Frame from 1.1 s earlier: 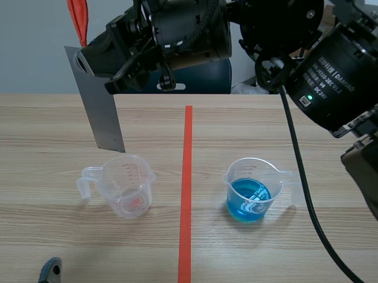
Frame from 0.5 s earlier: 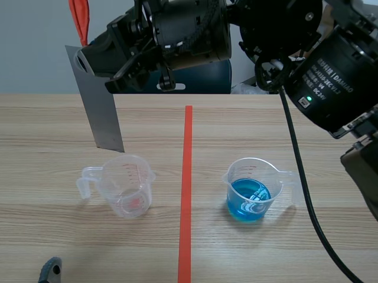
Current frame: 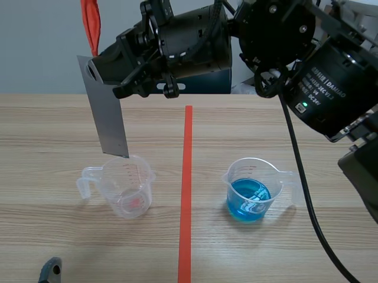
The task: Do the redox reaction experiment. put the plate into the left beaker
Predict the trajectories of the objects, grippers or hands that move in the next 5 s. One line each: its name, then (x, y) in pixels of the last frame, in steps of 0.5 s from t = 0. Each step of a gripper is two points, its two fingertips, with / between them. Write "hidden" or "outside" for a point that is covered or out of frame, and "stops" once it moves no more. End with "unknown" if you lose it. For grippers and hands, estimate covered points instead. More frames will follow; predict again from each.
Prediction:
metal plate with red tab: (105, 104) (110, 113) (115, 123) (114, 140) (118, 153) (122, 163) (119, 170) (114, 181) (112, 183) stops
robot's right gripper: (94, 68)/(95, 67) (100, 77)/(101, 76) (105, 90)/(106, 89) (104, 118)/(104, 117) (107, 125)/(108, 125) (109, 144)/(109, 143) (112, 145)/(112, 144) (101, 171)/(125, 125) stops

